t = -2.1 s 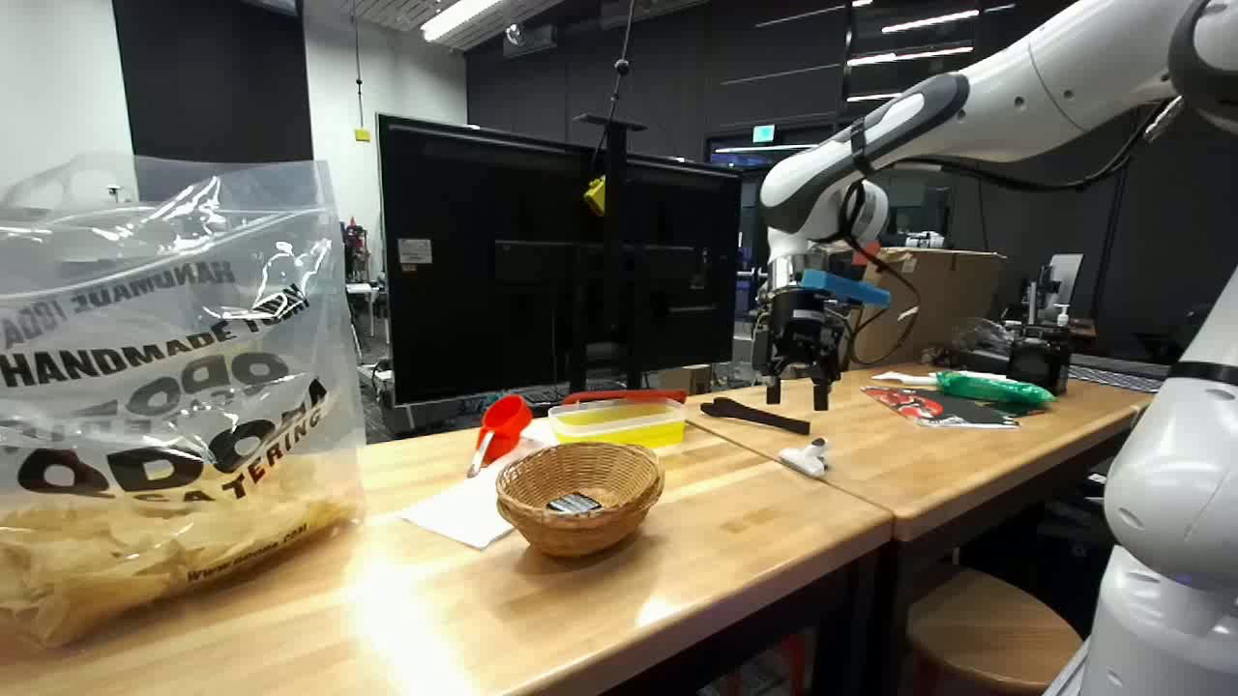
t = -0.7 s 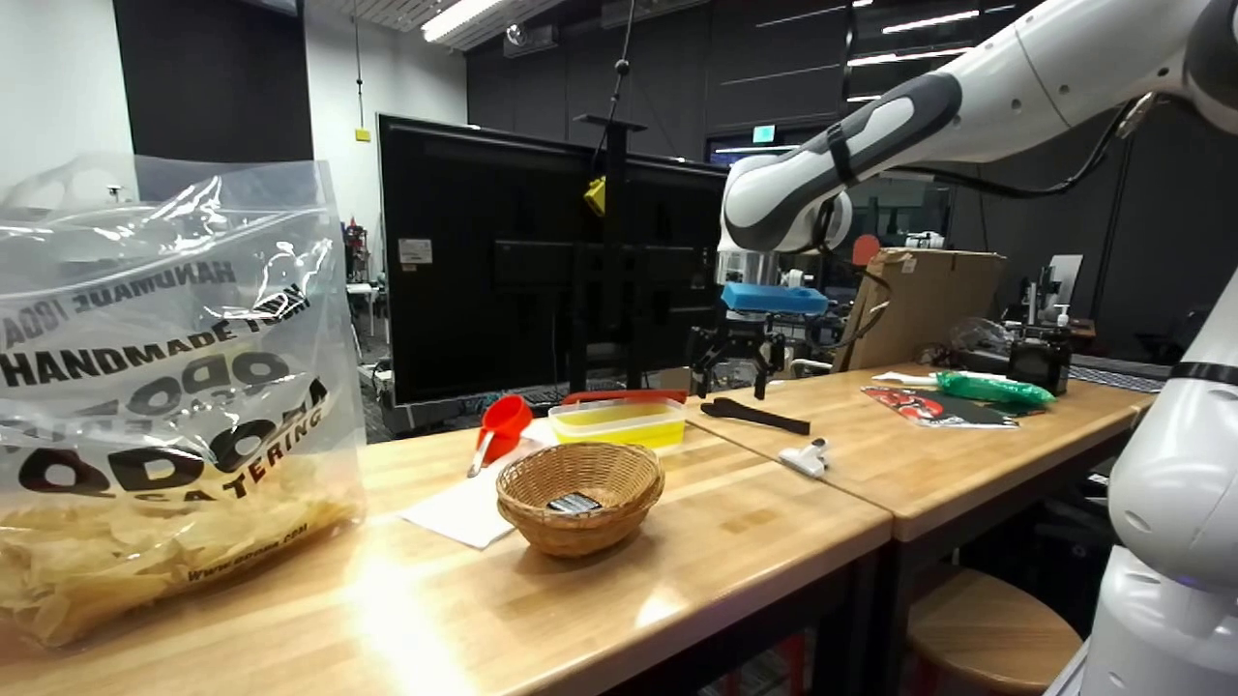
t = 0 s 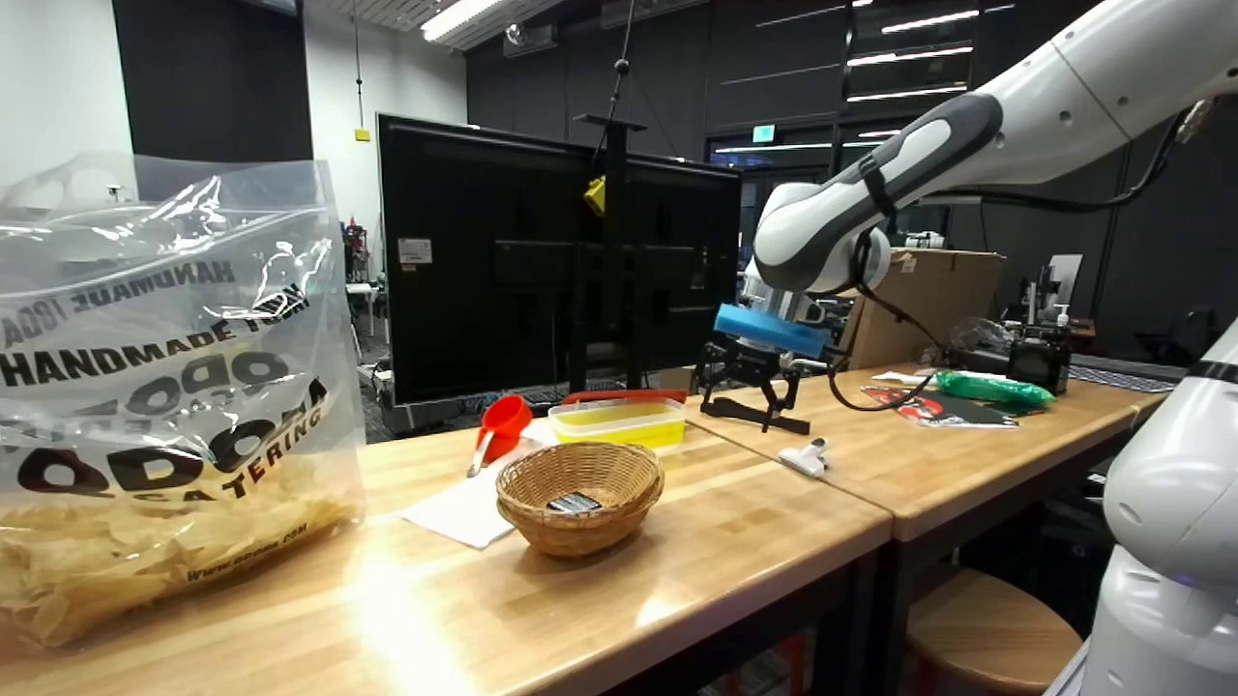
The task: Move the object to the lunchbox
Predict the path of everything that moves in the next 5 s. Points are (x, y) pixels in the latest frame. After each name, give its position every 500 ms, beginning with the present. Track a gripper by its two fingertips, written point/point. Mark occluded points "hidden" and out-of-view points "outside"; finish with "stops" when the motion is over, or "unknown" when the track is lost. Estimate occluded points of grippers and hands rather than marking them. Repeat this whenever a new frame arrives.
gripper: (760, 428)/(705, 410) (703, 410)/(657, 381) (685, 381)/(635, 359) (721, 373)/(666, 363) (735, 392)/(685, 382) (755, 414)/(710, 405) (780, 416)/(735, 407) (805, 412)/(759, 403) (815, 415)/(767, 406) (815, 415)/(767, 406) (837, 432)/(790, 424)

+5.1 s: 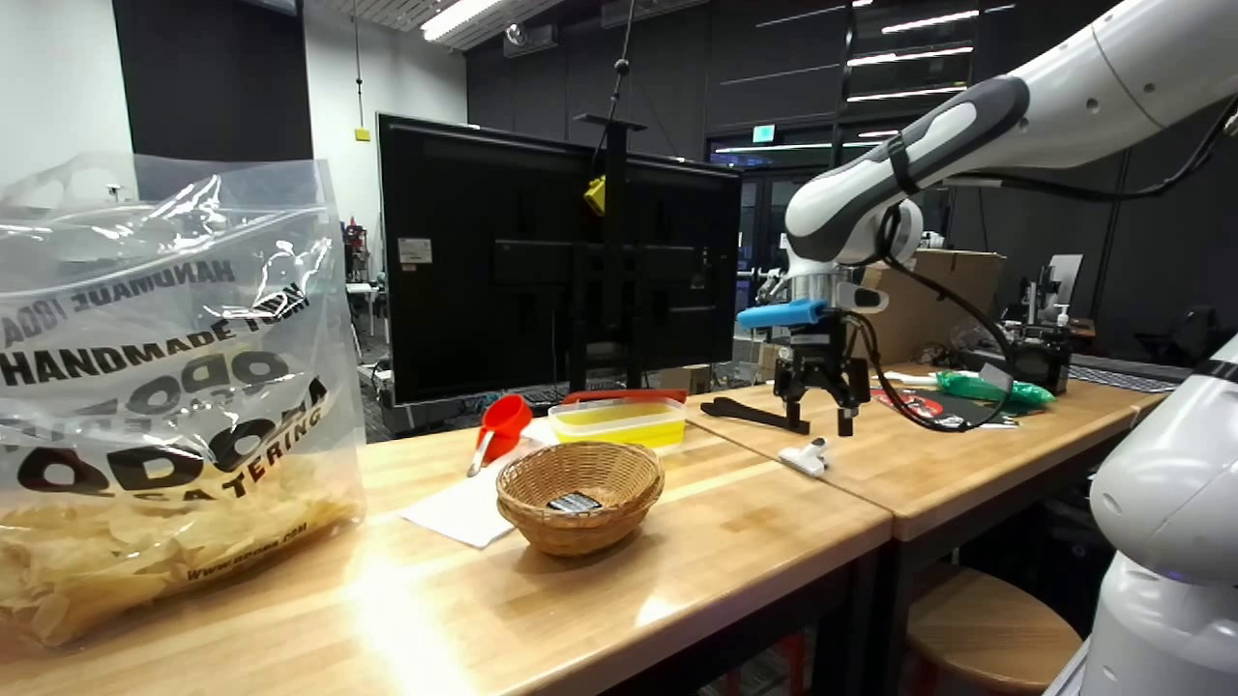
gripper: (843, 434)/(795, 427) (883, 434)/(830, 429) (865, 429)/(814, 420) (862, 429)/(813, 415) (862, 425)/(816, 409) (845, 434)/(799, 417) (831, 444)/(785, 427) (830, 450)/(785, 432) (834, 461)/(788, 443) (828, 461)/(795, 448) (819, 455)/(802, 448)

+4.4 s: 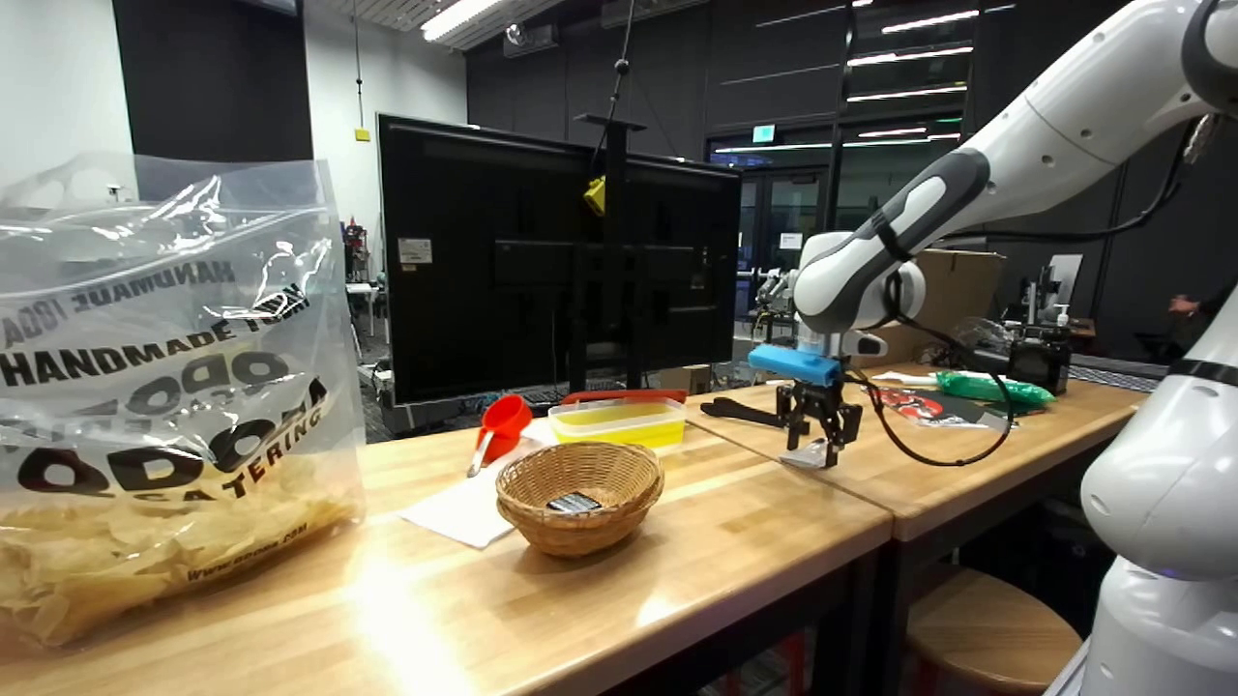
white plastic clip: (807, 456) (807, 456) (807, 456) (802, 419) (796, 375) (757, 358) (729, 375) (700, 364) (681, 366) (663, 369) (655, 382)
gripper: (829, 463)/(795, 449) (819, 456)/(802, 448) (819, 455)/(803, 448) (823, 437)/(806, 431) (815, 369)/(796, 366) (774, 347)/(754, 346) (746, 365)/(726, 365) (716, 354)/(696, 355) (682, 356)/(663, 359) (674, 360)/(656, 363) (670, 359)/(648, 365)

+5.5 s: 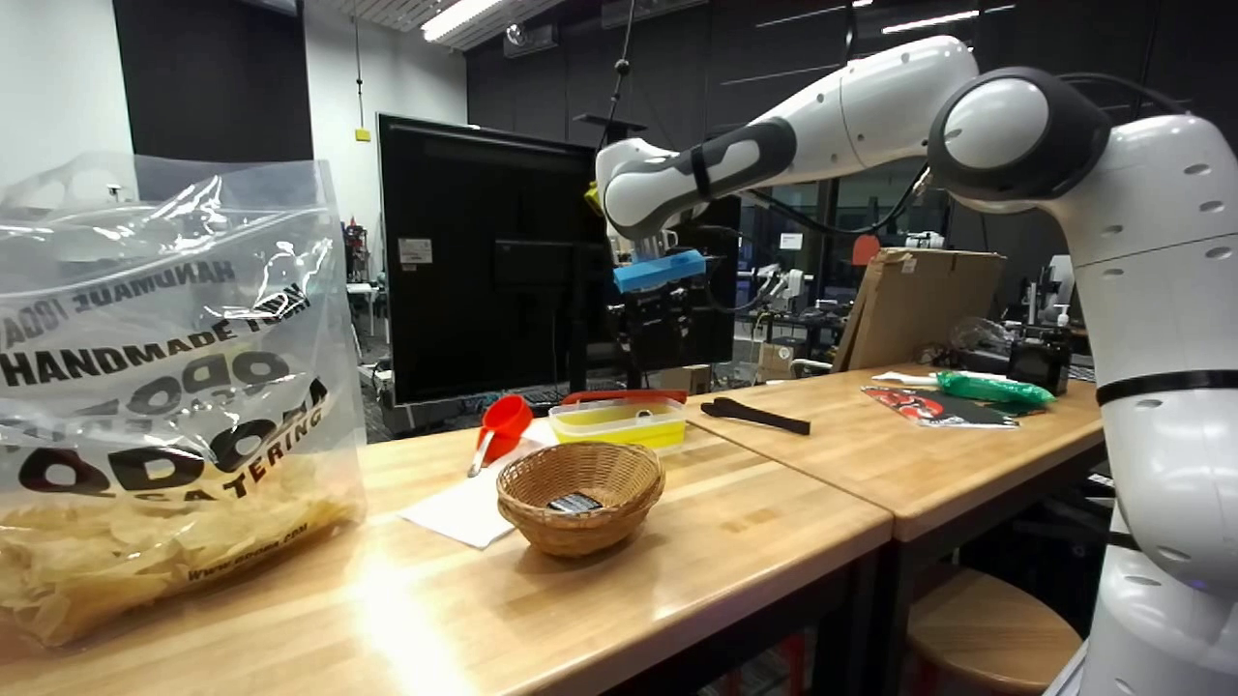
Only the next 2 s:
gripper: (680, 347)/(637, 358) (699, 339)/(651, 348) (746, 368)/(692, 369) (829, 405)/(769, 405) (880, 422)/(814, 420)

